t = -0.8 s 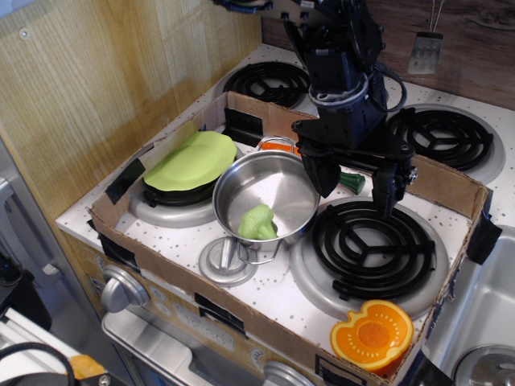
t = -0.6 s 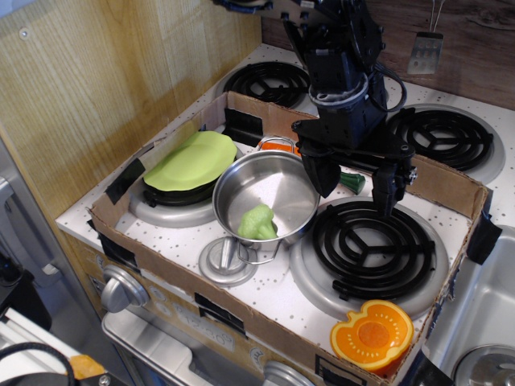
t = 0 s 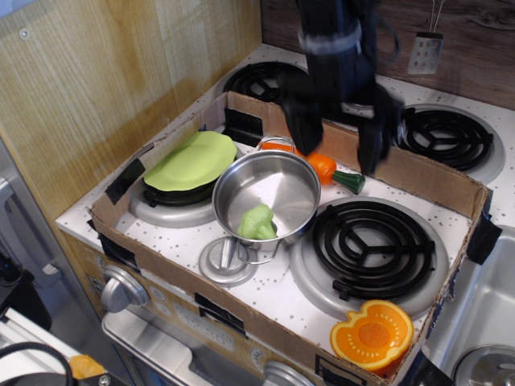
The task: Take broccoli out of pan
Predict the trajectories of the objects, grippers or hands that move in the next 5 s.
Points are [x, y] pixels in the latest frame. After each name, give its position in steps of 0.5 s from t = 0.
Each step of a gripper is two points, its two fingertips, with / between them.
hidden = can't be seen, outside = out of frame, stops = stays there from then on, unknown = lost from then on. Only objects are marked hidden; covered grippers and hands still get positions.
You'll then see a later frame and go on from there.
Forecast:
green toy broccoli: [257, 224] [257, 224] [257, 224] [257, 224] [257, 224] [258, 223] [261, 215] [268, 196] [293, 186] [354, 214] [377, 232]
black robot gripper: [307, 156]/[368, 175] [294, 148]/[363, 153] [263, 184]/[329, 184] [242, 198]/[307, 200] [238, 197]/[299, 202] [232, 212]/[289, 216] [240, 207]/[284, 211] [248, 189]/[288, 194] [272, 178]/[315, 184] [330, 209]/[376, 212] [348, 231]/[406, 232]

